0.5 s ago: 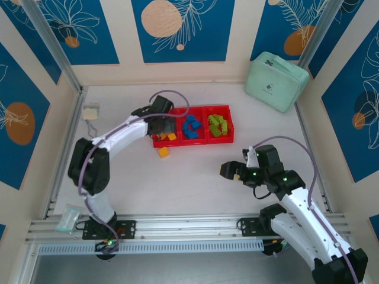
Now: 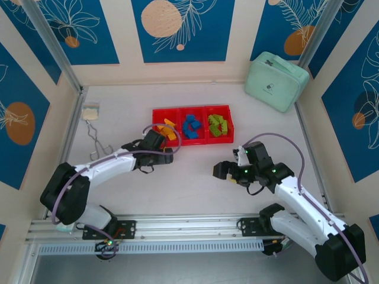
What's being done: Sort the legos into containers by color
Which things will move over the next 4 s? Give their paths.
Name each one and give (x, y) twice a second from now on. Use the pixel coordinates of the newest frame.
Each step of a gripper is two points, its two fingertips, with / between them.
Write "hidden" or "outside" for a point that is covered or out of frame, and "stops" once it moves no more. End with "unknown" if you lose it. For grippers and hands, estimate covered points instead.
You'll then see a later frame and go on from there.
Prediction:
yellow lego brick: (163, 152) hidden hidden hidden hidden hidden (162, 122) stops
robot's left gripper: (148, 157)/(167, 155) (158, 155)/(174, 153) (159, 152)/(169, 151) (157, 142)/(165, 141) (159, 116)/(167, 115) (158, 119)/(173, 119) (138, 118)/(160, 119) (108, 148)/(131, 147) (106, 150)/(128, 151)
robot's right gripper: (214, 173)/(230, 178) (210, 175)/(227, 178) (211, 175)/(228, 178) (211, 175)/(228, 178) (213, 176)/(230, 178) (216, 177)/(234, 180) (220, 162)/(239, 165) (235, 144)/(256, 142) (243, 141)/(263, 141)

